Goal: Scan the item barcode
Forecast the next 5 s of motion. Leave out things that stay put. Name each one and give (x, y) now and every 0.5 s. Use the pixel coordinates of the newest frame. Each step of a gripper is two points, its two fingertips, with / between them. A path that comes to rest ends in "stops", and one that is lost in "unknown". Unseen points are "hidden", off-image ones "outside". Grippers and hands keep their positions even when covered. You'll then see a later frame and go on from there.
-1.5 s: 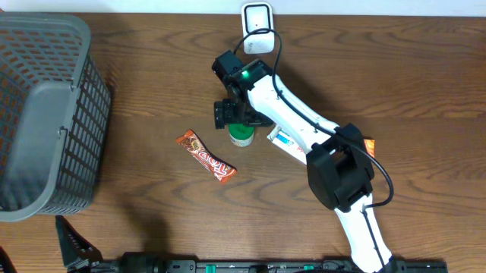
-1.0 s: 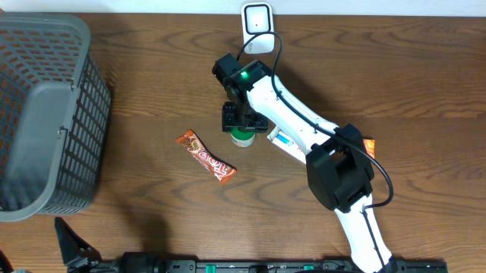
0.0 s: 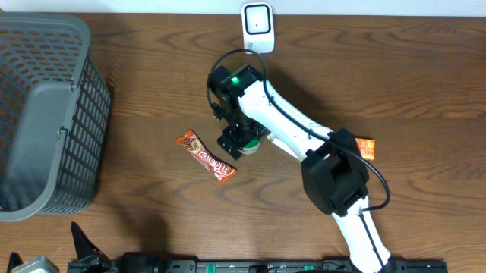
white jar with green lid: (248, 142) (246, 142) (243, 143) (243, 145) (245, 146) (248, 146) (252, 141) (254, 140) (254, 140) (257, 142) (260, 144)
robot's right gripper: (235, 158)/(260, 135) (225, 143)/(263, 132) (231, 120)/(250, 149) (235, 128)/(244, 159) (245, 138)/(251, 157) (243, 137)/(261, 149) (242, 141)/(262, 133) (238, 141)/(268, 123) (234, 137)/(269, 138) (240, 141)/(262, 145) (253, 146)/(276, 148)

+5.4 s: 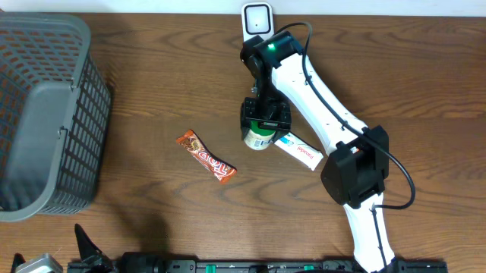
white jar with green lid: (260, 134) hidden hidden hidden hidden hidden (456, 100) (484, 133) (484, 142) (484, 143) hidden
robot's right gripper: (246, 138)/(270, 141) (241, 120)/(264, 122) (247, 38)/(270, 38) (242, 4)/(265, 4) (250, 20)/(271, 18) (324, 32)/(350, 29) (458, 110)/(482, 120) outside outside outside (325, 88)/(364, 98)

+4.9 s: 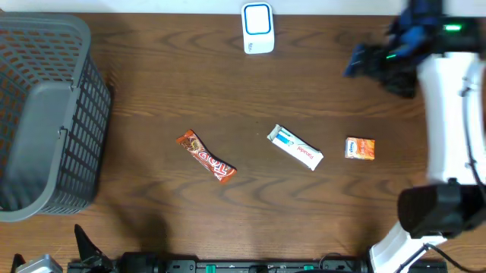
white Panadol box: (295, 147) (295, 147) (295, 147) (294, 151) (280, 151) (280, 151) (279, 150) (278, 147) (278, 141) (279, 136) (279, 137)
robot's right gripper: (352, 71)/(390, 87) (288, 120)/(325, 128) (309, 130)/(325, 132) (307, 162)/(309, 163) (274, 168)/(280, 170) (271, 150)/(304, 150) (284, 161)/(287, 161) (258, 152)/(263, 151) (250, 121)/(267, 116) (261, 126)/(288, 107) (265, 136)/(280, 125)

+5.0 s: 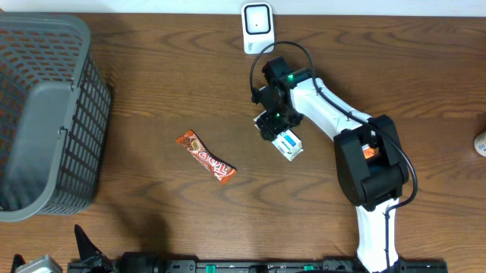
white Panadol box: (279, 136) (277, 137) (273, 136) (266, 130) (266, 110) (272, 68) (272, 29) (268, 11) (254, 11) (316, 47) (383, 85)
robot's right gripper: (265, 136)/(281, 125) (269, 133)/(276, 128) (269, 135)/(276, 131) (257, 124)/(264, 121) (257, 106)/(264, 102) (267, 62)/(275, 58) (265, 15)/(274, 9) (260, 7)/(266, 1) (245, 11)/(250, 4) (272, 23)/(277, 17) (371, 60)/(381, 56)

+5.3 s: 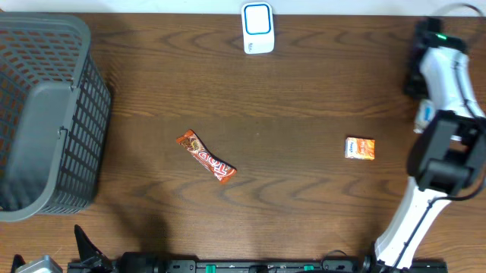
white Panadol box: (428, 111) (440, 123) (452, 135) (462, 144) stops
small orange packet: (360, 149) (360, 149) (360, 149) (360, 149) (360, 149) (332, 145) (288, 140) stops
robot's right gripper: (432, 99)/(442, 100) (459, 114)/outside (408, 85)/(435, 99) (393, 138)/(393, 138) (389, 162)/(389, 162) (336, 146)/(336, 146) (301, 149)/(308, 151) (264, 123)/(299, 127) (268, 131)/(303, 139) (273, 139)/(307, 146) (275, 138)/(300, 144)

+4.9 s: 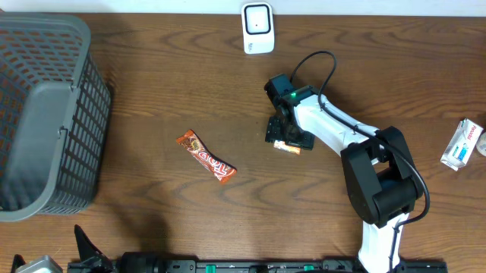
small orange packet: (288, 142) (291, 143) (294, 144) (297, 146) (295, 146) (295, 159) (289, 162) (282, 146) (275, 123) (269, 66) (262, 9)
robot's right gripper: (275, 139)/(301, 145) (282, 145)/(308, 149) (282, 138)/(317, 138) (278, 147)/(310, 146) (282, 147)/(305, 146) (284, 160)/(305, 161) (276, 160)/(297, 167) (275, 161)/(294, 169) (263, 122)/(279, 127) (258, 44)/(275, 45) (253, 8)/(269, 9)

